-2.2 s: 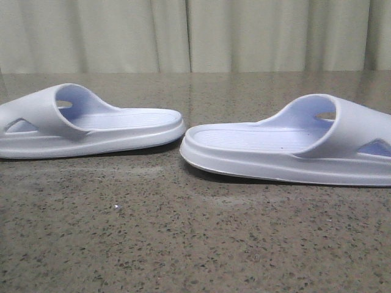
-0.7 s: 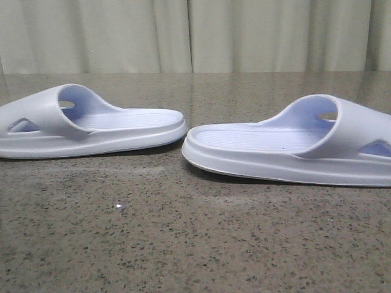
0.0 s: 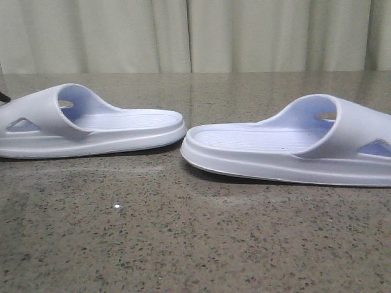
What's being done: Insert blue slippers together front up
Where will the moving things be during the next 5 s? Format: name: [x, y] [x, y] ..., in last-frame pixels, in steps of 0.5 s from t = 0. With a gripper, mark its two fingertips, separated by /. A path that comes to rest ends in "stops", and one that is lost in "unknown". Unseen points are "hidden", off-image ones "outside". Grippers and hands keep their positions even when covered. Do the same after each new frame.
pale blue slipper: [84, 125] [87, 124] [94, 123] [95, 92] [95, 62] [92, 43] [84, 41] [82, 43] stops

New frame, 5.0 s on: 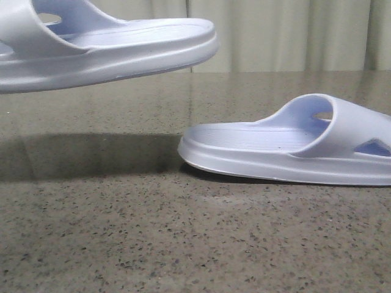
pale blue slipper: [82, 44] [82, 44] [83, 43] [85, 43] [86, 43] [82, 39] [77, 36] [79, 45] [83, 57] [87, 68] [84, 75]
pale blue slipper: [299, 144] [299, 132] [312, 46] [291, 21] [269, 0] [239, 0] [209, 0] [206, 10] [211, 23] [215, 35] [202, 39]
right gripper: outside outside outside outside outside outside [333, 0]/[356, 5] [333, 5]/[357, 13] [334, 10]/[358, 22] [335, 16]/[359, 32] [311, 16]/[336, 31]

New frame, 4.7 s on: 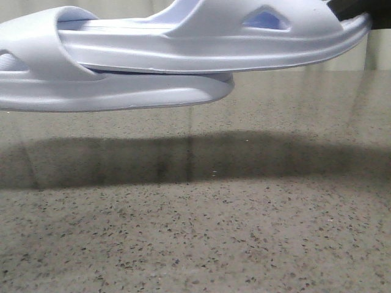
pale blue slipper: [86, 69] [83, 80] [80, 91] [99, 76] [115, 59] [119, 90] [125, 105] [129, 116] [127, 124] stops
pale blue slipper: [208, 33] [197, 43] [187, 53] [220, 38] [241, 13] [231, 59] [228, 78] [227, 91] [226, 97] [224, 95] [224, 95]
left gripper: outside outside outside outside outside [9, 71]/[2, 104] [26, 85]/[20, 114] [46, 94]/[36, 128] [50, 74]/[27, 143] [21, 63]/[0, 140] outside
right gripper: [328, 10]/[353, 27] [298, 20]/[324, 34] [268, 29]/[295, 40] [305, 17]/[326, 46] outside outside outside outside outside outside outside

